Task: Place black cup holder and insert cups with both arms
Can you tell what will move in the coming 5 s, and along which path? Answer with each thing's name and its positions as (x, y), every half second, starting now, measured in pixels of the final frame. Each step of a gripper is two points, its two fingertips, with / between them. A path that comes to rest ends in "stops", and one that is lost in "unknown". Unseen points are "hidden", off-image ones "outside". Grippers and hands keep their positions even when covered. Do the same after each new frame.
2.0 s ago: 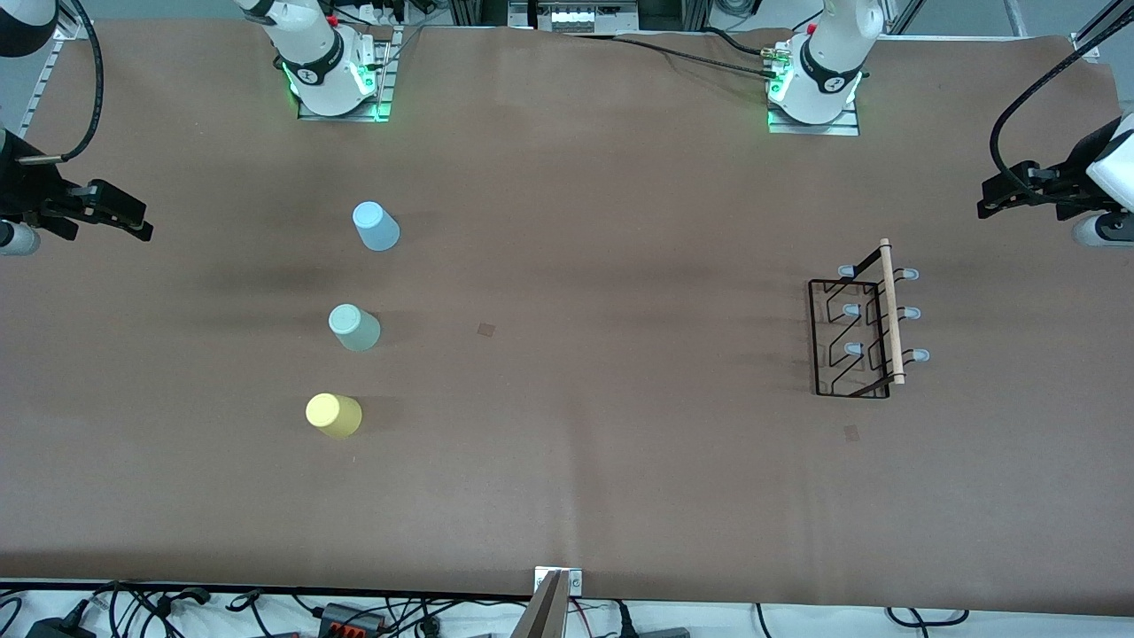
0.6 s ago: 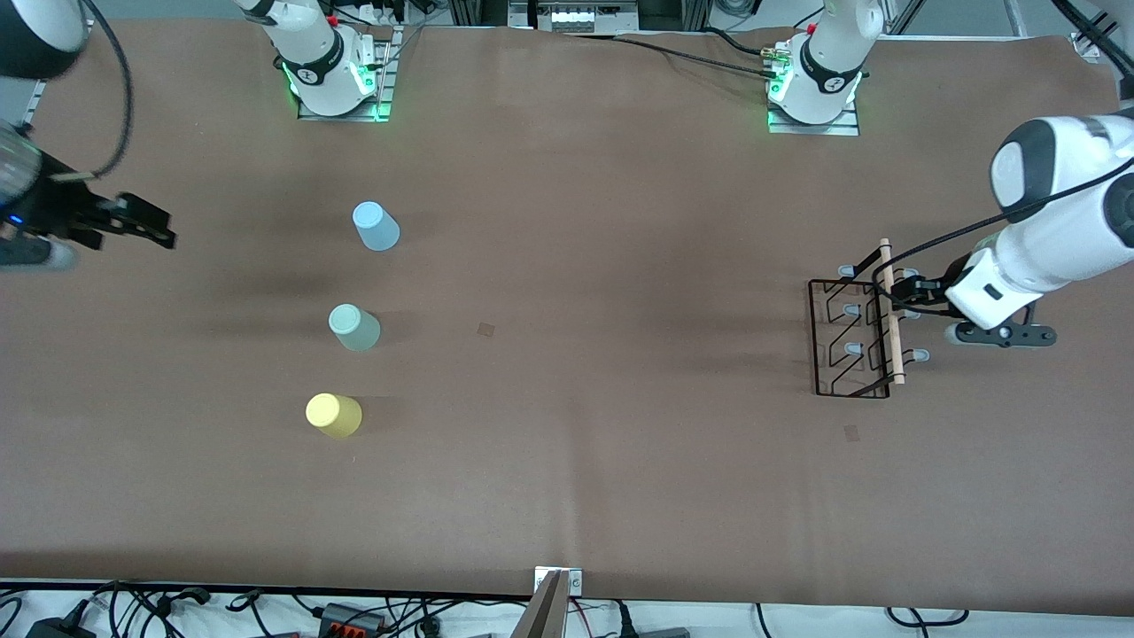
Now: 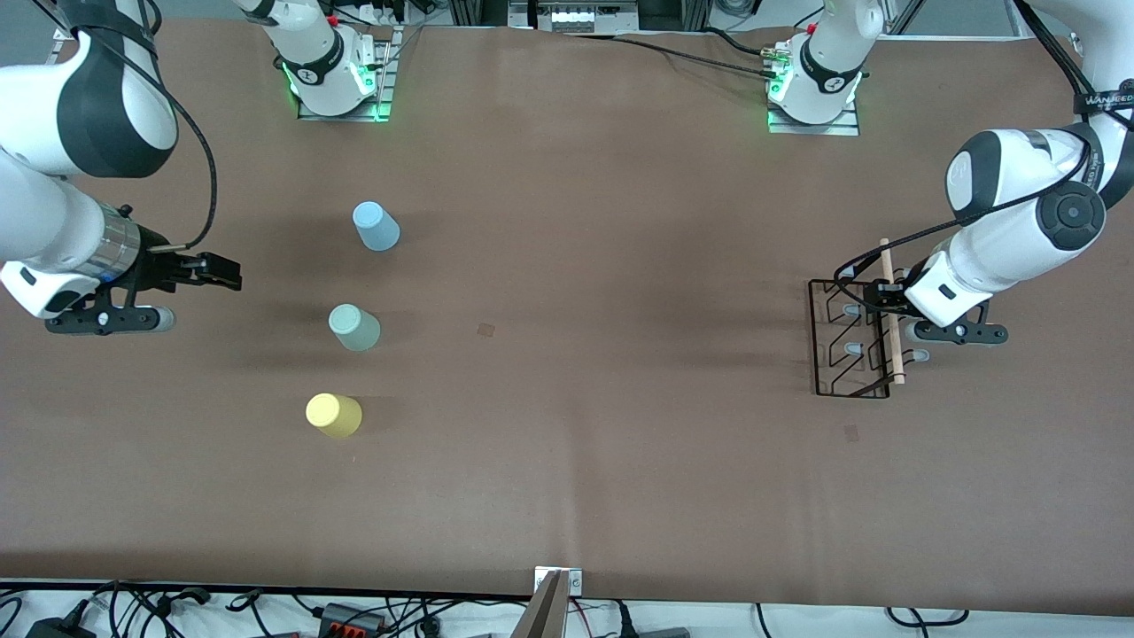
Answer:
black wire cup holder with wooden handle: (863, 328) (859, 326) (845, 322) (733, 306) (593, 295) (561, 313) stops
pale green cup: (354, 326) (354, 326) (354, 326) (354, 326) (354, 326) (354, 326) (354, 326) (354, 326) (370, 332) (450, 304) (503, 279)
robot's left gripper: (869, 309)/(907, 310) (875, 308)/(891, 308) (863, 305)/(871, 305) (739, 280)/(749, 281) (587, 266)/(597, 266) (545, 297)/(554, 297) (525, 299)/(566, 301) (682, 306)/(746, 308) (913, 260)/(986, 259) (956, 242)/(1030, 242) (947, 220)/(1018, 218)
robot's right gripper: (175, 286)/(236, 285) (219, 299)/(277, 299) (286, 321)/(339, 321) (313, 321)/(362, 323) (320, 319)/(367, 322) (319, 323)/(366, 326) (321, 322)/(368, 325) (331, 319)/(363, 321) (340, 325)/(375, 324) (421, 292)/(458, 289) (479, 259)/(516, 258)

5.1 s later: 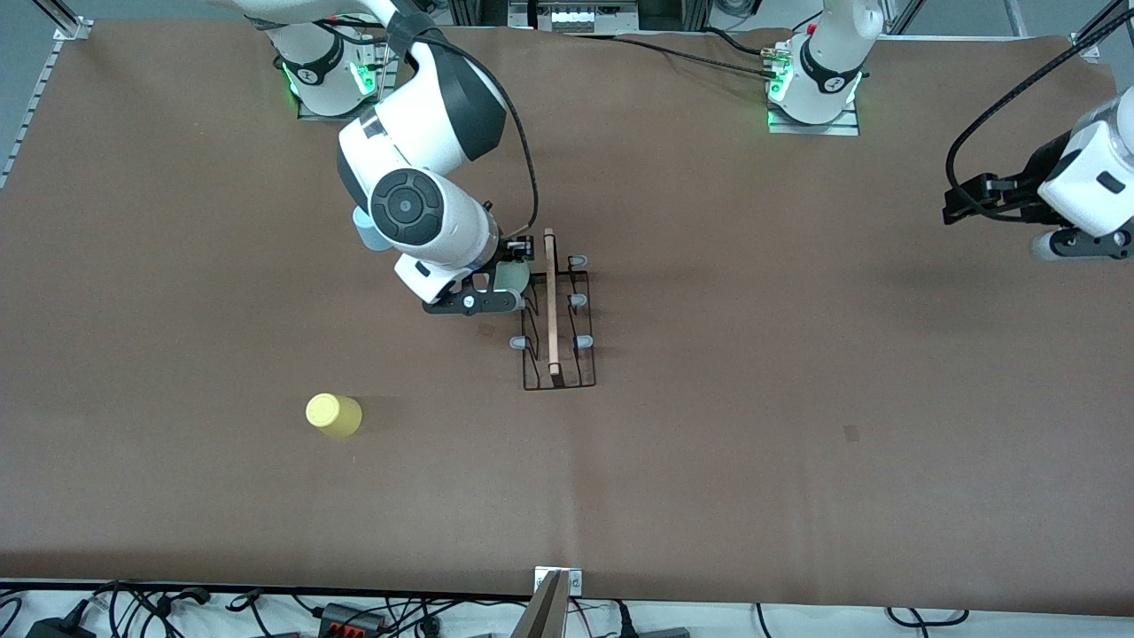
yellow cup: (333, 415) (333, 415) (333, 415) (333, 415) (333, 415) (333, 415) (331, 414) (329, 413) (359, 402) (432, 376) (505, 350)
robot's right gripper: (481, 258)/(518, 256) (491, 253)/(527, 251) (491, 254)/(526, 252) (482, 258)/(533, 260) (365, 338)/(415, 356) (286, 399)/(335, 409) (294, 408)/(342, 416) (303, 407)/(342, 414) (323, 398)/(360, 399) (444, 346)/(483, 347) (487, 341)/(525, 342)

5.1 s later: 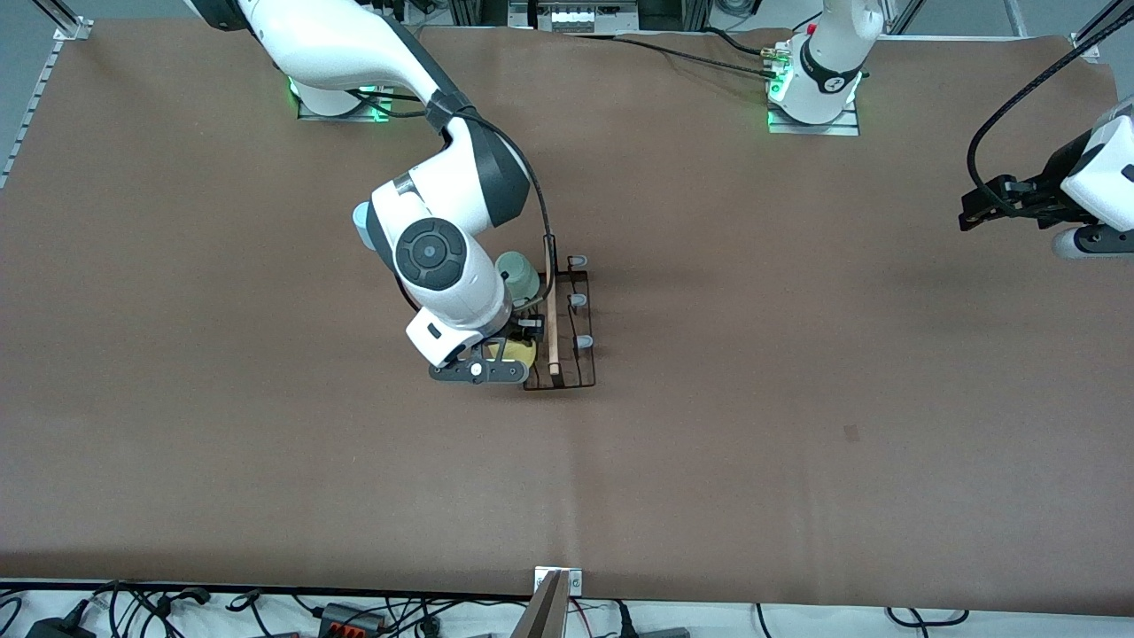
robot's right gripper: (489, 341)/(526, 341) (495, 343)/(532, 344) (492, 344)/(539, 346) (451, 348)/(507, 353) (313, 350)/(376, 357) (183, 349)/(245, 362) (44, 303)/(111, 310) (42, 287)/(111, 292) (71, 255)/(137, 260) (72, 233)/(138, 237) (76, 229)/(142, 232)

